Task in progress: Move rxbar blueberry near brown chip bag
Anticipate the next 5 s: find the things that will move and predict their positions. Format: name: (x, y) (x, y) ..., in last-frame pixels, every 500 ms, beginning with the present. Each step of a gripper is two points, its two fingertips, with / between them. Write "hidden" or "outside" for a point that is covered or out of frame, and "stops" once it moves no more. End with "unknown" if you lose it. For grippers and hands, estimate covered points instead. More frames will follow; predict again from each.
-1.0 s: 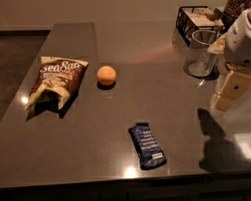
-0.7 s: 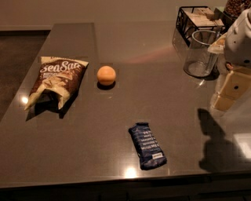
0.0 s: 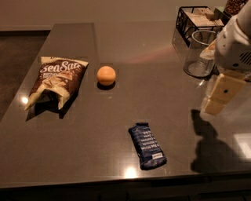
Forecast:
dark blue RXBAR blueberry bar: (147, 146) (147, 146) (147, 146) (147, 146) (147, 147) (146, 148) (145, 148) (136, 142) (125, 133) (116, 120) (108, 115)
robot gripper: (206, 117)/(202, 55) (189, 133)/(196, 76) (165, 146)/(186, 97) (144, 159)/(167, 119) (137, 161)/(157, 130) (138, 156)/(150, 137) (138, 152)/(144, 144) (128, 144)/(134, 136) (118, 130)/(123, 123) (108, 115)/(112, 109) (98, 108)/(104, 102)

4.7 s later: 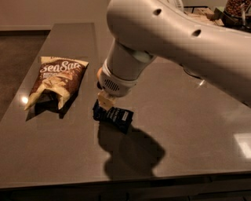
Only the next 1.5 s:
dark blue RXBAR blueberry bar: (113, 116) (105, 114) (97, 113) (92, 111)
robot gripper: (104, 110)/(109, 105) (95, 107)/(101, 101) (86, 104)/(93, 98) (80, 102)/(87, 95)

